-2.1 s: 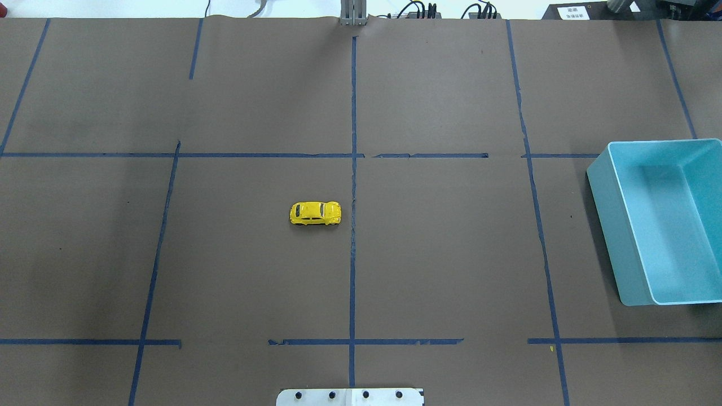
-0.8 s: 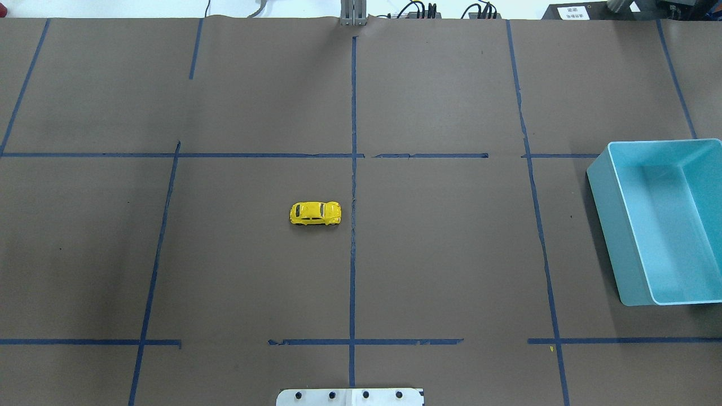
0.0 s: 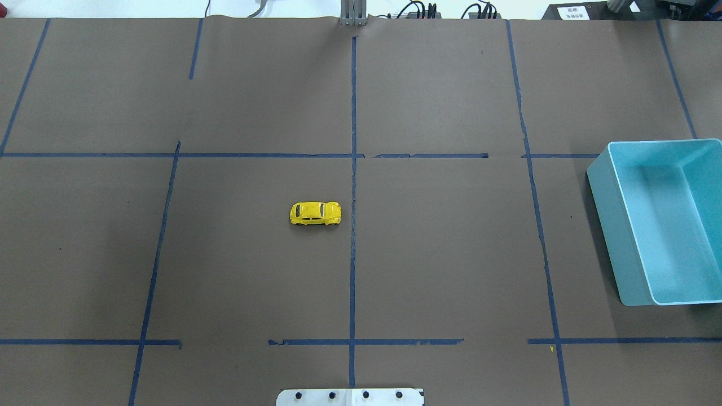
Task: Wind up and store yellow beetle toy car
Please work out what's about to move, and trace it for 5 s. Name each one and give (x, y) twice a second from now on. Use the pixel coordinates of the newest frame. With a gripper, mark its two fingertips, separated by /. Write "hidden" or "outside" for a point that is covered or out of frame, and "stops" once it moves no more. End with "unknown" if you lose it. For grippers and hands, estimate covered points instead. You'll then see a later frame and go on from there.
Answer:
yellow beetle toy car: (316, 213) (316, 213) (316, 213) (316, 213) (316, 213) (316, 213) (316, 213) (316, 213) (317, 213) (328, 212) (338, 212)
robot's left gripper: outside (64, 96)/(87, 125) (222, 133)/(234, 172) (319, 155)/(327, 197) (307, 168)/(308, 210) (294, 188)/(295, 226) (297, 188)/(298, 227) (306, 193)/(308, 229) (313, 203)/(314, 223) (324, 201)/(325, 219) (336, 202)/(337, 221)

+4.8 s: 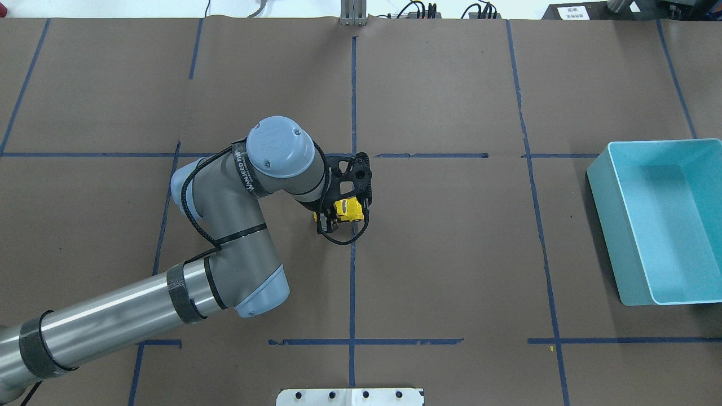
yellow beetle toy car: (338, 211) (338, 213) (337, 216) (333, 218) (332, 219) (330, 219) (329, 218) (326, 218) (321, 219) (311, 220) (307, 221)
robot's left gripper: (335, 200)/(336, 219) (335, 204)/(335, 222) (334, 205)/(334, 223) (330, 207)/(330, 226) (330, 208)/(330, 227) (329, 208)/(329, 226) (327, 207)/(328, 226) (325, 207)/(325, 225) (320, 208)/(320, 226) (311, 209)/(312, 228) (306, 211)/(307, 229)

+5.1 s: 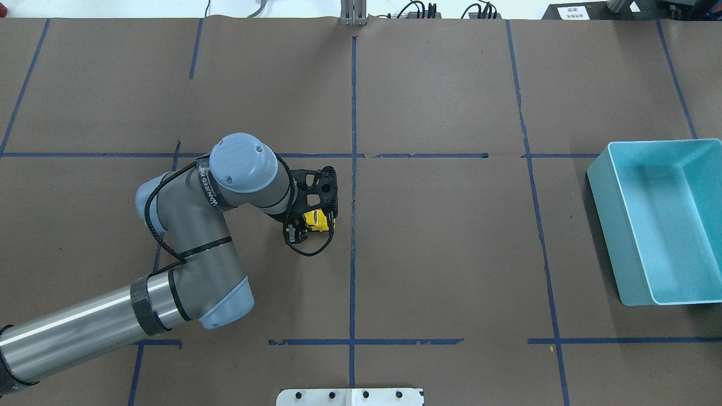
yellow beetle toy car: (307, 221) (307, 221) (306, 220) (302, 220) (299, 221) (298, 222) (298, 222) (294, 223) stops
robot's left gripper: (306, 211)/(307, 229) (306, 211)/(306, 229) (304, 210)/(304, 228) (301, 209)/(301, 228) (294, 211)/(295, 230) (293, 212)/(294, 230) (294, 212)/(294, 230) (291, 213)/(291, 231) stops

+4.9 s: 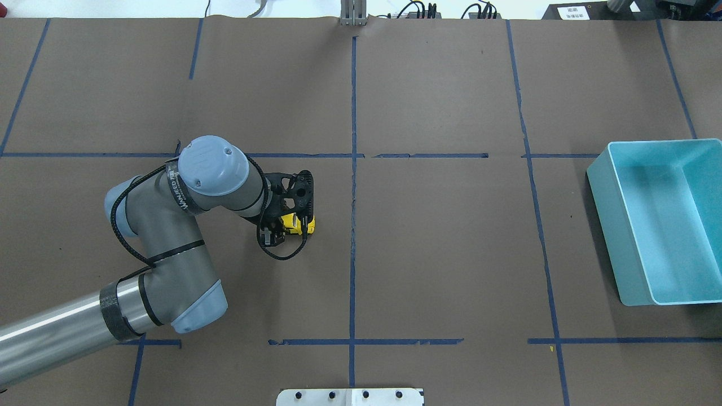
yellow beetle toy car: (290, 224) (286, 225) (288, 226) (339, 224) (431, 221) (508, 218) (523, 218) stops
robot's left gripper: (286, 213)/(286, 231) (279, 214)/(279, 233) (278, 215)/(277, 235) (278, 203)/(276, 244) (278, 203)/(277, 244) (279, 205)/(277, 245) (276, 201)/(275, 242) (250, 181)/(251, 223) (200, 142)/(207, 184) (98, 89)/(116, 126) outside/(20, 101)
robot's right gripper: outside outside outside outside outside outside outside (662, 105)/(702, 94) (618, 110)/(648, 80) (576, 172)/(583, 129) (540, 218)/(538, 175)

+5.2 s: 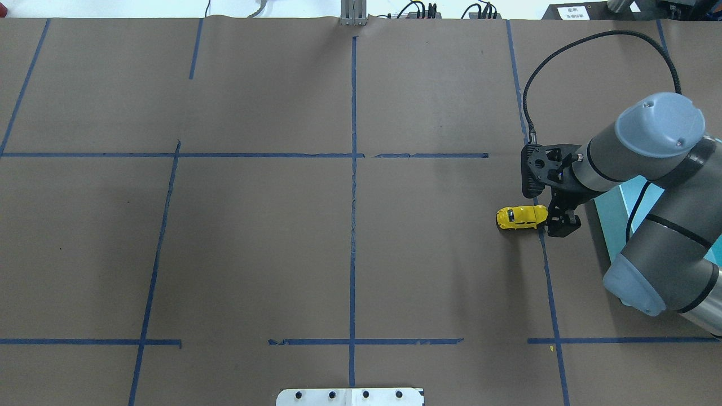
yellow beetle toy car: (523, 218) (523, 218) (523, 218) (523, 218) (522, 215) (529, 198) (590, 184) (682, 189) (680, 190) (668, 205) (664, 210)
robot's right gripper: (539, 224)/(536, 181) (534, 225)/(529, 184) (532, 226)/(527, 186) (530, 231)/(524, 192) (524, 229)/(519, 195) (521, 210)/(519, 190) (591, 188)/(587, 165) (691, 197)/(685, 176) (679, 194)/(673, 175) (667, 210)/(660, 191) (670, 216)/(660, 190)

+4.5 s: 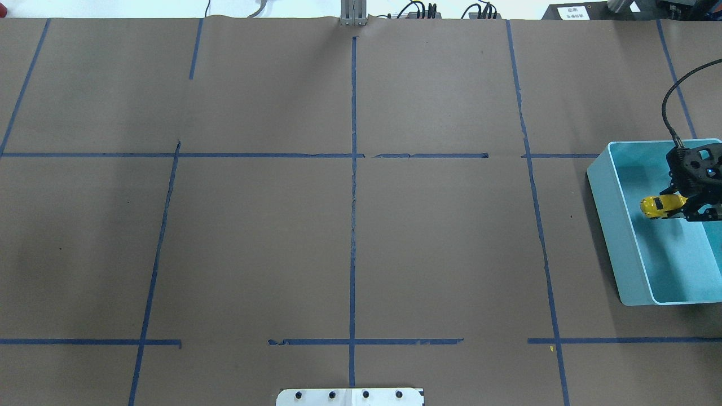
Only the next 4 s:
yellow beetle toy car: (668, 205) (664, 210) (661, 215) stops
robot's right gripper: (667, 210)/(660, 192) (671, 217)/(660, 190) (678, 210)/(664, 169) outside outside outside outside outside outside

